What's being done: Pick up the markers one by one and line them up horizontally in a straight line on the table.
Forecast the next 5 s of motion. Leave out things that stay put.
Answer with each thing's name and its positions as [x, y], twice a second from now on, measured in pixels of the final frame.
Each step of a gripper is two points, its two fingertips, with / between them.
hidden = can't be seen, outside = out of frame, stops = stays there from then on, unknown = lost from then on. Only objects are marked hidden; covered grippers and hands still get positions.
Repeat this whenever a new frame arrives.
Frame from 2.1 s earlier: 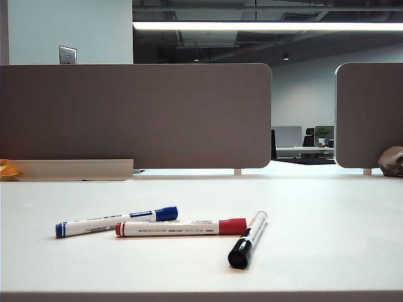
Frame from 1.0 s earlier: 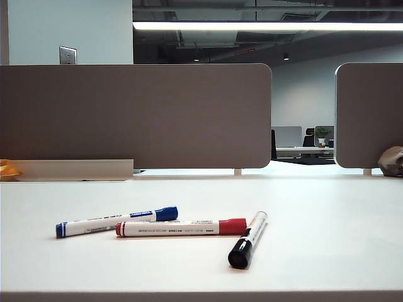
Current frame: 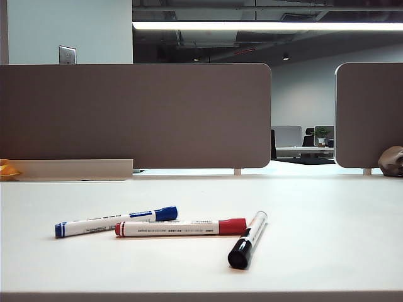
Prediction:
black-capped marker: [249, 240] [249, 240] [249, 240] [249, 240] [249, 240] [249, 240] [249, 240] [249, 240] [255, 239] [270, 238] [285, 237]
robot's left gripper: outside outside [37, 54]/[38, 53] [18, 82]/[18, 81] [14, 83]/[14, 83] [17, 82]/[18, 81] [16, 82]/[16, 82] [20, 78]/[20, 78] [20, 77]/[20, 76] [20, 76]/[20, 76] [15, 75]/[15, 75]
robot's right gripper: outside outside [324, 46]/[325, 48] [282, 135]/[288, 140] [279, 155]/[296, 167] [215, 166]/[247, 182] [226, 200]/[277, 209] [223, 219]/[279, 227] [226, 232]/[265, 237] [232, 246]/[262, 248] [267, 249]/[288, 249]

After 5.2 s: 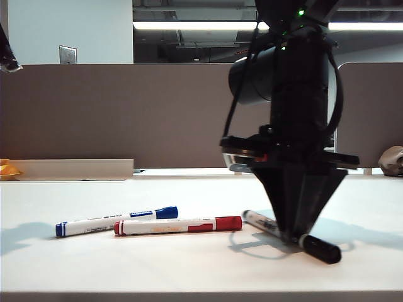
black-capped marker: [292, 236] [349, 230] [351, 226] [336, 223] [329, 224] [323, 227] [312, 226] stops
robot's left gripper: [13, 71]/[13, 71] [12, 70]/[12, 69] [9, 71]/[10, 70] [8, 71]/[8, 71] [5, 72]/[5, 72] [4, 72]/[5, 72] [1, 72]/[2, 72] stops
robot's right gripper: [287, 245]/[302, 245] [359, 239]/[367, 235] [367, 237]/[369, 232] [354, 235]/[349, 230] [346, 234]/[340, 228] [339, 238]/[332, 233] [327, 238]/[318, 232] [325, 238]/[313, 229] [325, 239]/[311, 229] [326, 239]/[310, 228] [287, 196]/[278, 187]

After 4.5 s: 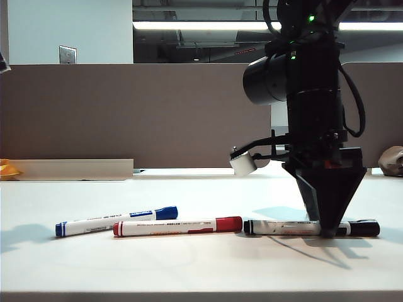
black-capped marker: [312, 228] [309, 226] [311, 227] [315, 231] [316, 232] stops
robot's left gripper: [1, 73]/[1, 72] outside [16, 94]/[20, 90] [46, 145]/[48, 145] [72, 167]/[73, 169] [83, 170]/[84, 173] [107, 184]/[108, 187] [109, 192]/[110, 195] [107, 196]/[108, 199] [98, 216]/[98, 219] [94, 229]/[95, 233]
robot's right gripper: [326, 239]/[310, 228] [287, 194]/[277, 185] [223, 113]/[224, 113] [212, 1]/[213, 3] outside [277, 60]/[277, 62] [256, 49]/[257, 51] [253, 48]/[253, 50] [253, 48]/[253, 50] [250, 45]/[251, 47] [250, 45]/[251, 47]

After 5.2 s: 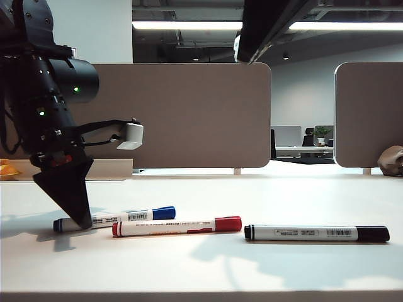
blue-capped marker: [115, 220] [113, 219] [113, 219] [107, 220] [87, 222] [49, 226] [34, 224] [22, 238] [28, 236] [32, 234] [33, 234]
robot's left gripper: [91, 230]/[92, 232] [77, 232]/[77, 235] [70, 233]/[69, 236] [61, 234]/[60, 236] [41, 236]/[40, 239] outside outside outside outside outside outside
robot's right gripper: [250, 45]/[251, 47] [250, 45]/[251, 47] [247, 40]/[247, 43] [247, 40]/[247, 43] [247, 40]/[247, 43] [253, 41]/[253, 44] [255, 41]/[256, 43] [256, 41]/[256, 43] [256, 41]/[256, 43] [258, 41]/[259, 43] [262, 41]/[263, 44]

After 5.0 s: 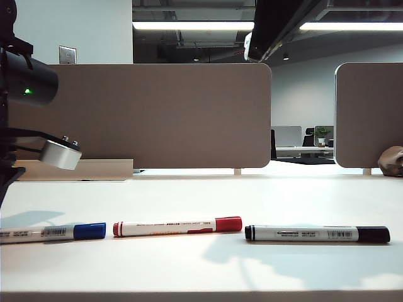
black-capped marker: [317, 233] [317, 233] [317, 233] [317, 233] [317, 233] [317, 233] [317, 233] [317, 233] [317, 233] [320, 233] [344, 230]
robot's left gripper: outside outside [3, 203]/outside [14, 133]/[12, 136] [23, 81]/[23, 81] [25, 78]/[26, 77] [23, 79]/[23, 79] stops
robot's right gripper: [262, 41]/[263, 44] [263, 41]/[263, 44] [267, 46]/[267, 48] [274, 139]/[274, 139] [291, 199]/[292, 198] [311, 198]/[301, 195] [323, 221]/[310, 218] [316, 233]/[304, 230] [315, 243]/[305, 238] [318, 242]/[311, 238] [346, 239]/[336, 236]

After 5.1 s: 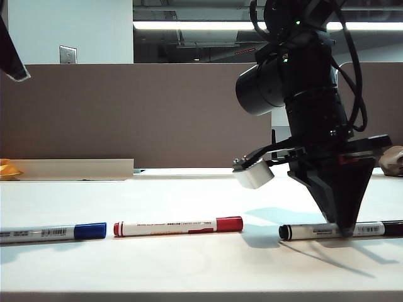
black-capped marker: [346, 230] [329, 223] [314, 220] [303, 220] [302, 221] [300, 222] [298, 221] [298, 221] [293, 219] [283, 212] [269, 204]
robot's left gripper: [21, 80]/[22, 79] [22, 79]/[23, 79] [26, 78]/[26, 77] [27, 77]/[27, 76] [28, 77]/[28, 76] [28, 76]/[29, 76] [28, 76]/[29, 76] [28, 76]/[29, 76] [28, 76]/[29, 76] [29, 76]/[29, 76] [21, 66]/[22, 66]
robot's right gripper: [346, 239]/[335, 236] [326, 234]/[317, 230] [303, 231]/[296, 225] [296, 232]/[289, 226] [295, 235]/[287, 230] [296, 237]/[285, 229] [299, 238]/[284, 229] [302, 240]/[283, 228] [299, 237]/[278, 222] [260, 192]/[250, 177] [250, 216]/[240, 188]

